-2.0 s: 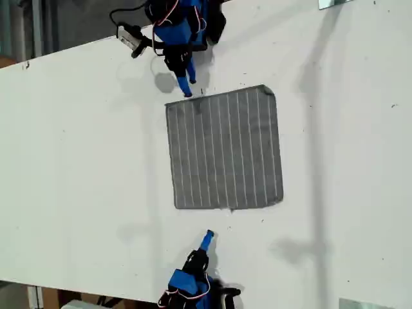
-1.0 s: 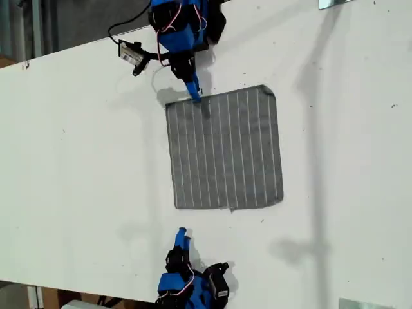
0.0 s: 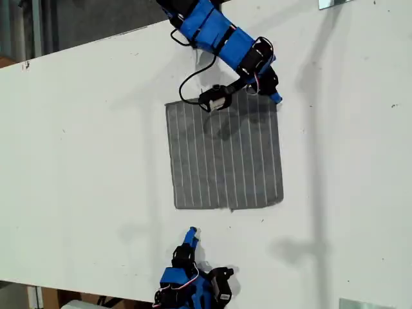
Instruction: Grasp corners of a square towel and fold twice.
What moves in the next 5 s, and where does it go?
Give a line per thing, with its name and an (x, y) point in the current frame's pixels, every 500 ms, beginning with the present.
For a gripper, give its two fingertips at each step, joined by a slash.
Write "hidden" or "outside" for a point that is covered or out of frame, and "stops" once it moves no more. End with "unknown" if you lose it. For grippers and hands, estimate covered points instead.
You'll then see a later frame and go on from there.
left gripper: (279, 101)/(272, 97) (276, 110)/(267, 103) (268, 103)/(261, 98) (267, 105)/(261, 101) (265, 108)/(261, 104) (264, 109)/(261, 105) (264, 109)/(261, 106) (265, 109)/(261, 106) (266, 110)/(263, 107) (268, 111)/(265, 108) (272, 114)/(269, 111)
right gripper: (193, 228)/(197, 239) (192, 229)/(196, 239) (192, 229)/(196, 239) (217, 218)/(217, 227) (243, 207)/(239, 214) (261, 205)/(256, 212) (276, 198)/(269, 207) (282, 192)/(274, 202) (273, 196)/(268, 203) (265, 200)/(262, 204) (263, 203)/(261, 207)

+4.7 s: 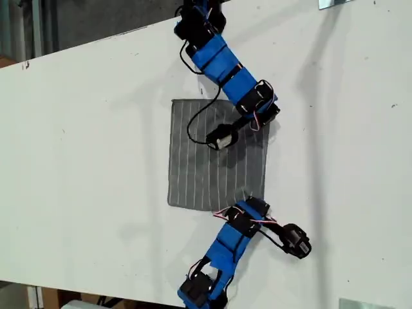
gray striped towel: (218, 155) (229, 157) (236, 158) (226, 157) (217, 156) (213, 154) (215, 148) (216, 144) stops
left gripper: (269, 111)/(266, 108) (275, 115)/(272, 113) (275, 119)/(272, 116) (241, 118)/(239, 115) (210, 116)/(208, 113) (200, 113)/(198, 110) (209, 104)/(207, 100) (212, 103)/(210, 93) stops
right gripper: (261, 201)/(259, 205) (265, 205)/(263, 208) (264, 207)/(262, 211) (232, 207)/(231, 210) (204, 205)/(203, 209) (195, 202)/(195, 206) (206, 206)/(206, 211) (210, 199)/(208, 209) (204, 184)/(200, 198) (202, 178)/(195, 193) (208, 179)/(200, 192)

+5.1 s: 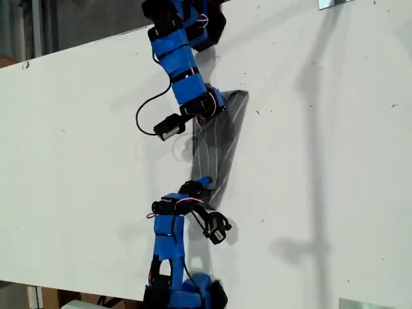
gray striped towel: (217, 144) (216, 146) (216, 149) (216, 152) (215, 154) (215, 154) (215, 154) (216, 150) (216, 149) (214, 149) (211, 140)
left gripper: (211, 104)/(209, 91) (213, 103)/(210, 96) (221, 105)/(218, 100) (228, 108)/(225, 104) (235, 114)/(227, 106) (233, 121)/(216, 99) (218, 124)/(206, 97) (221, 117)/(207, 88) (223, 113)/(210, 90) (220, 113)/(215, 100) (214, 106)/(212, 99)
right gripper: (209, 179)/(202, 192) (207, 189)/(205, 194) (211, 194)/(209, 199) (215, 200)/(212, 204) (216, 203)/(210, 208) (212, 201)/(204, 213) (208, 210)/(204, 215) (210, 210)/(206, 214) (210, 210)/(208, 214) (209, 216)/(208, 220) (214, 223)/(211, 240)

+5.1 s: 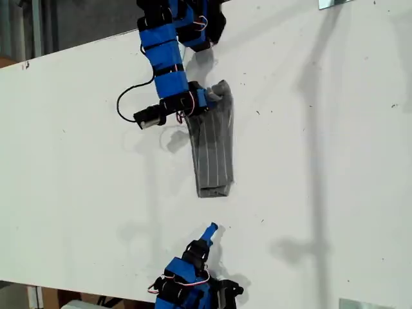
gray striped towel: (210, 139) (208, 156) (204, 142) (201, 127) (197, 125) (196, 137) (198, 140) (199, 143) (199, 146) (200, 143) (201, 133)
left gripper: (213, 104)/(211, 98) (207, 132)/(205, 127) (200, 121)/(198, 116) (193, 107)/(191, 102) (187, 115)/(186, 110) (189, 143)/(187, 138) (195, 149)/(192, 142) (197, 147)/(193, 133) (200, 144)/(193, 125) (203, 135)/(197, 115) (207, 121)/(204, 102)

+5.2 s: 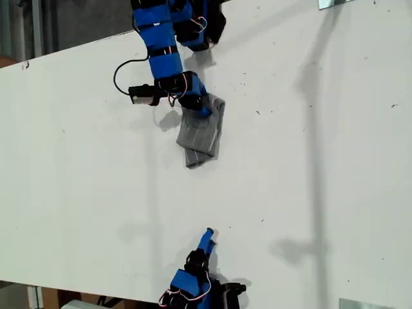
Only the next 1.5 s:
gray striped towel: (202, 129) (202, 121) stops
left gripper: (209, 115)/(207, 97) (209, 109)/(206, 92) (203, 99)/(201, 90) (201, 91)/(203, 82)
right gripper: (210, 229)/(214, 243) (210, 229)/(213, 242) (204, 228)/(208, 241) (205, 228)/(207, 236)

